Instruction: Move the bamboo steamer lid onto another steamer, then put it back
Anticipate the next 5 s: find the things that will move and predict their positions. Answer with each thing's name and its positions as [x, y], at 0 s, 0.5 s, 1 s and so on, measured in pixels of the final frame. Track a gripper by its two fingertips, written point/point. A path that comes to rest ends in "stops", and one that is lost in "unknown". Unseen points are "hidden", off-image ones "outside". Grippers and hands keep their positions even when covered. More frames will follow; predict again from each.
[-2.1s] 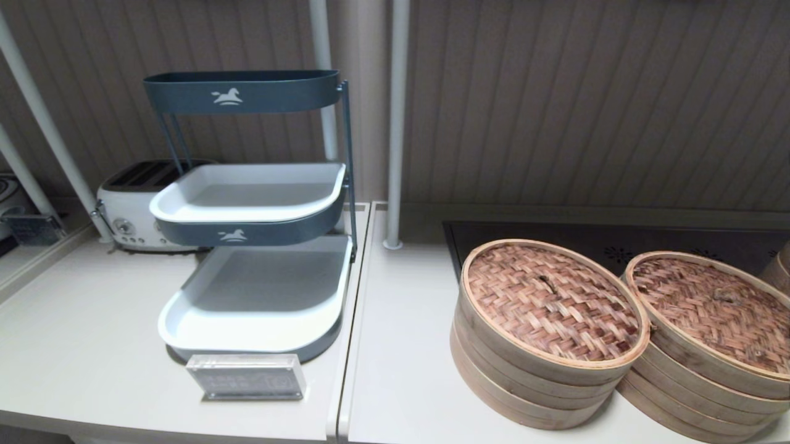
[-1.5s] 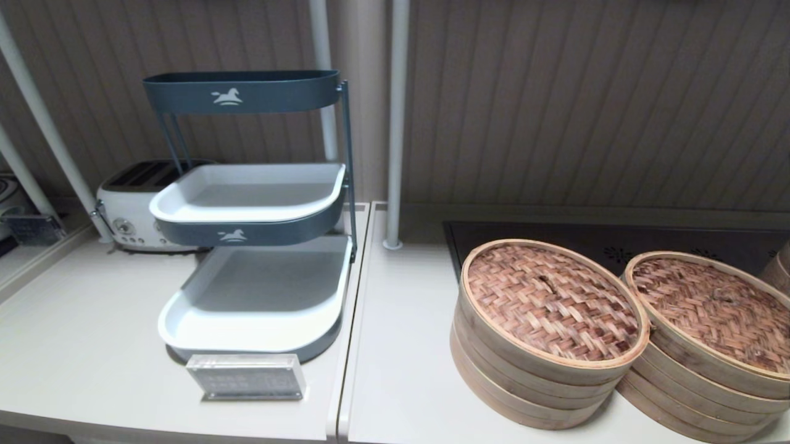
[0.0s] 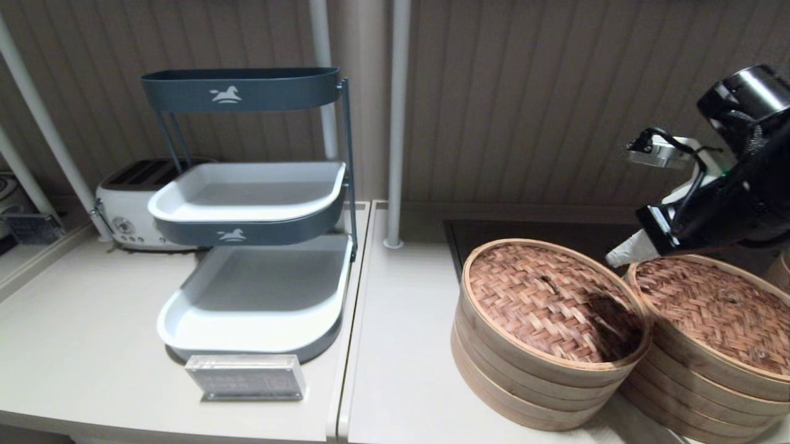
woven bamboo steamer lid: [555, 311] [555, 311] [555, 311] [555, 311] [555, 311] [555, 311] [555, 311] [556, 310] [559, 303] [561, 299] [563, 294]
robot's right gripper: [611, 263]/[621, 262] [561, 259]/[598, 251] [539, 279]/[586, 266] [534, 288]/[585, 273] [534, 291]/[586, 274] [531, 293]/[582, 276] [551, 282]/[560, 279] [551, 278]/[553, 278] [552, 265]/[554, 265] [556, 260]/[558, 260] [559, 255]/[561, 254]

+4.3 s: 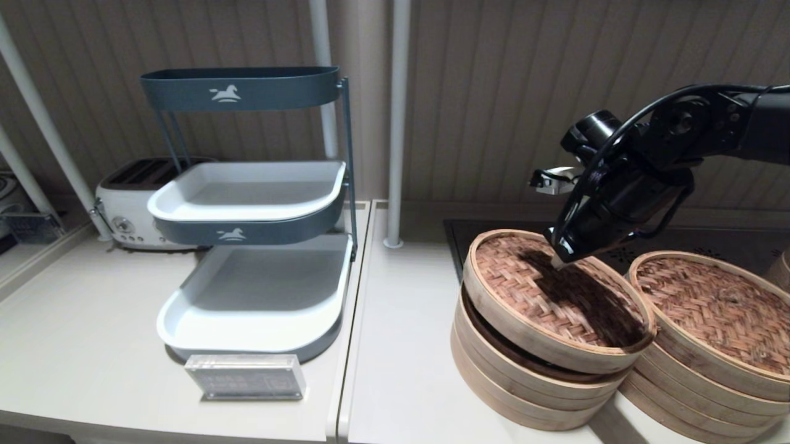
woven bamboo steamer lid: [560, 301] [562, 295] [562, 289] [564, 287] [576, 279] [605, 276] [633, 273] [663, 272] [701, 281] [726, 297] [737, 300]
robot's right gripper: [555, 262]/[557, 262] [557, 256]/[559, 256] [559, 251]/[561, 250] [562, 248]/[563, 248] [576, 239]/[578, 239] [595, 232]/[597, 231] [628, 232]/[630, 231] [666, 232]/[669, 231] [707, 241]/[709, 240] [728, 259]/[731, 259] [748, 264]/[751, 264]

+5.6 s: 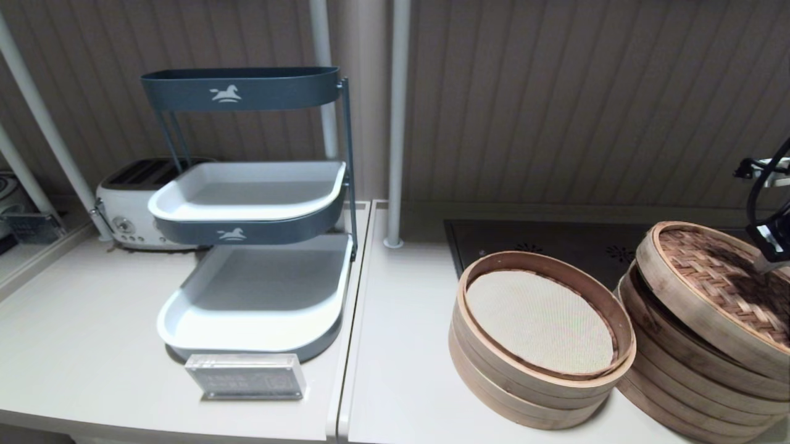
robot's right gripper: [762, 268]/[764, 267] [765, 268]/[768, 268] [767, 268]/[770, 268] [763, 274]/[766, 273] [757, 275]/[760, 275] [753, 268]/[755, 268] stops

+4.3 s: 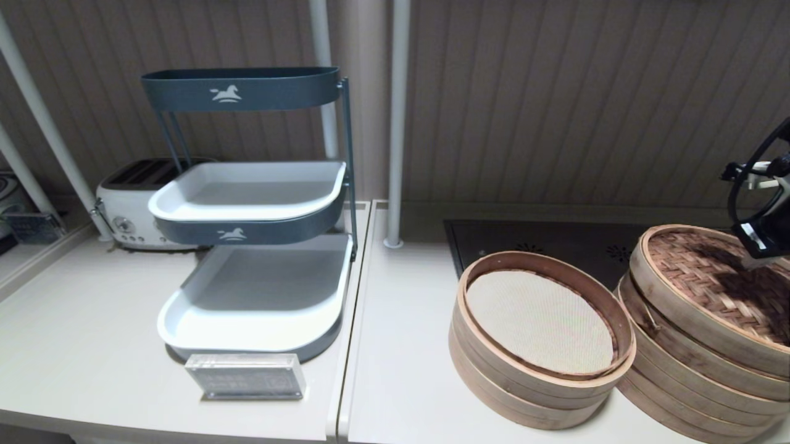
robot's right gripper: [749, 265]/[752, 265] [750, 268]/[752, 268] [748, 271]/[751, 271] [747, 269]/[749, 269] [743, 269]/[753, 268] [729, 264]/[781, 257] [779, 229]/outside outside outside outside outside

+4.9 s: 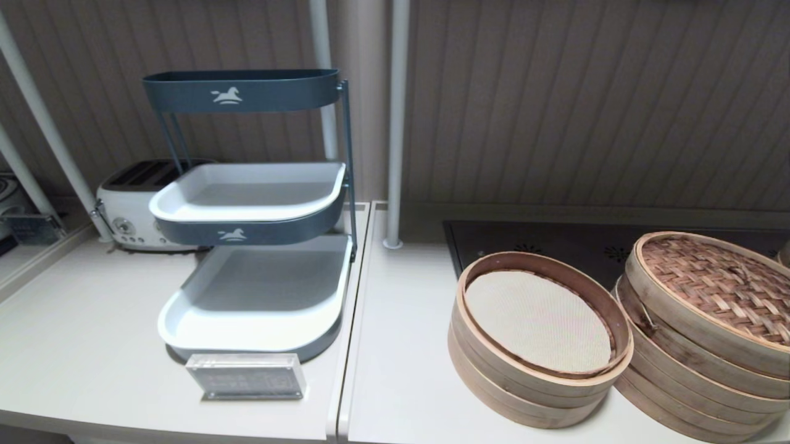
robot's right gripper: outside outside outside outside outside outside outside outside outside outside [756, 267]/outside

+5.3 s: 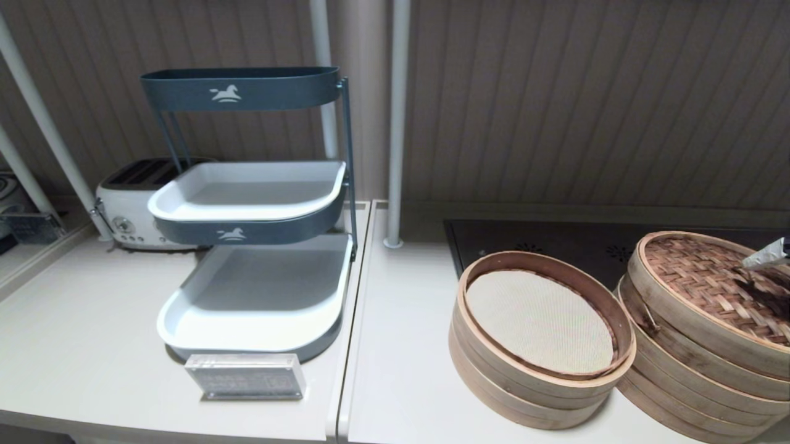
woven bamboo steamer lid: [737, 307] [737, 307] [737, 307] [736, 307] [734, 308] [732, 309] [741, 300] [749, 289] [731, 271] [675, 267] [637, 264]
robot's right gripper: [741, 268]/outside [726, 262]/outside [711, 264]/[778, 274] [706, 265]/[771, 274] [718, 276]/[735, 279] [730, 275]/[733, 275] [739, 257]/[741, 257] [742, 247]/[745, 247] [725, 231]/[727, 232] [672, 228]/[674, 229] [633, 226]/[635, 226]

